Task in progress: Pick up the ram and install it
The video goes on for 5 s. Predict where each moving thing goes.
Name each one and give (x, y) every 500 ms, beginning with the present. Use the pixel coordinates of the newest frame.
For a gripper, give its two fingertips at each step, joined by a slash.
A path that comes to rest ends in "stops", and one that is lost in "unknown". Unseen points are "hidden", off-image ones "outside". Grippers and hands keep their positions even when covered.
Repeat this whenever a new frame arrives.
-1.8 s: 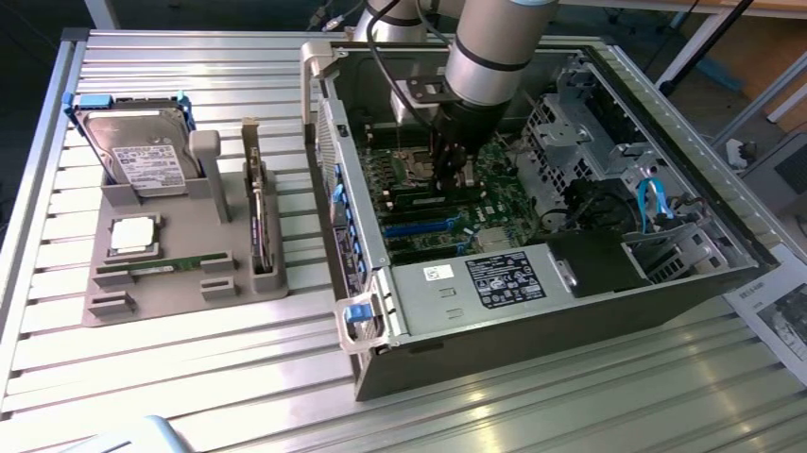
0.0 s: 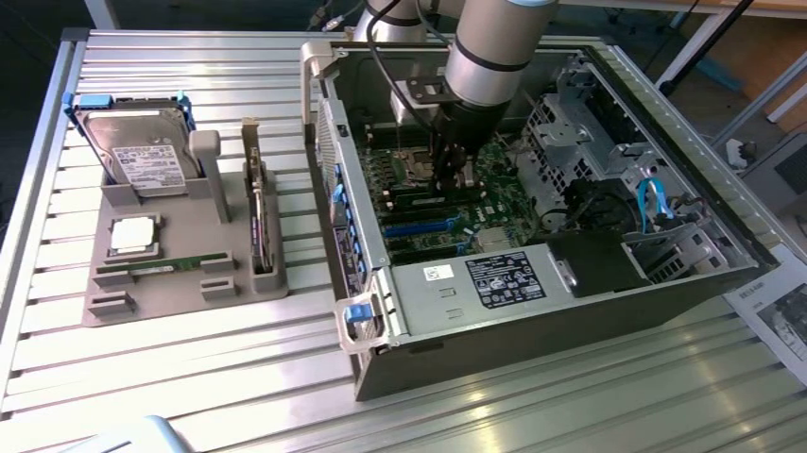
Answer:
gripper: (424, 252)/(424, 252) (425, 252)/(425, 252) (425, 251)/(425, 251) (425, 249)/(425, 249) (426, 245)/(426, 245) (426, 244)/(426, 244) (407, 244)/(407, 244) (387, 243)/(387, 243) (382, 242)/(382, 243) stops

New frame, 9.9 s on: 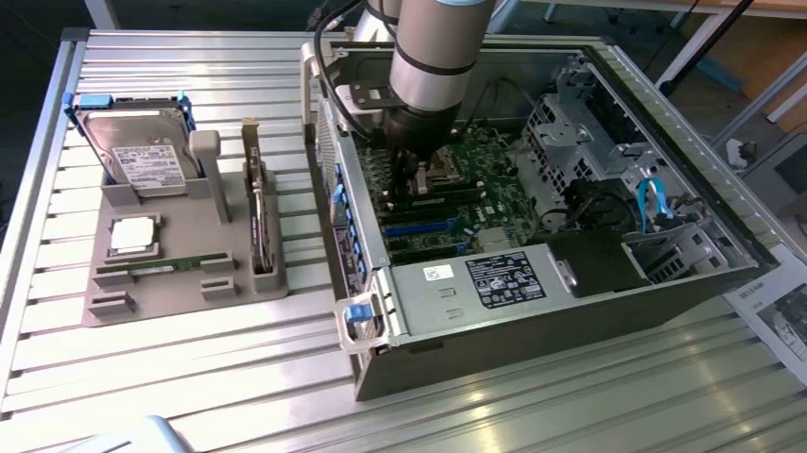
gripper: (381, 253)/(381, 253) (381, 253)/(381, 253) (381, 254)/(381, 254) (382, 251)/(382, 251) (382, 243)/(382, 243) (383, 231)/(383, 232) (383, 222)/(383, 222) (384, 214)/(384, 214) (384, 208)/(384, 208) (384, 205)/(384, 205) (397, 206)/(397, 206)

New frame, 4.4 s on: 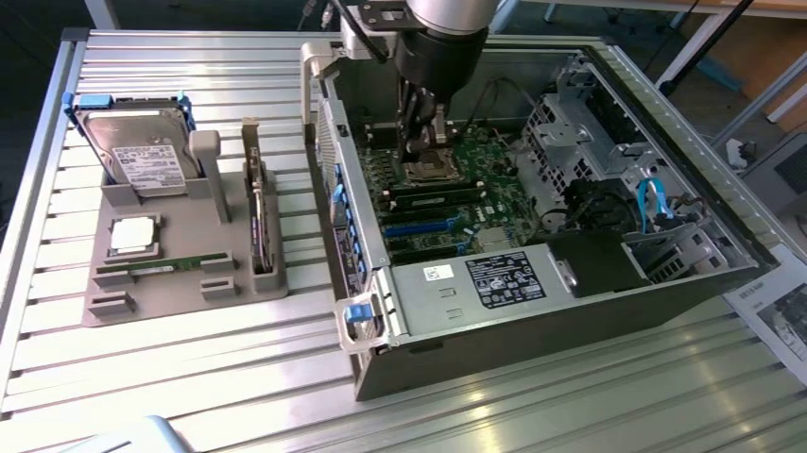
gripper: (384, 205)/(384, 205) (394, 206)/(394, 206) (413, 207)/(413, 207) (432, 208)/(432, 209) (448, 209)/(448, 209) (454, 210)/(454, 210) (455, 203)/(455, 204) (457, 190)/(457, 190) (459, 183)/(459, 183) stops

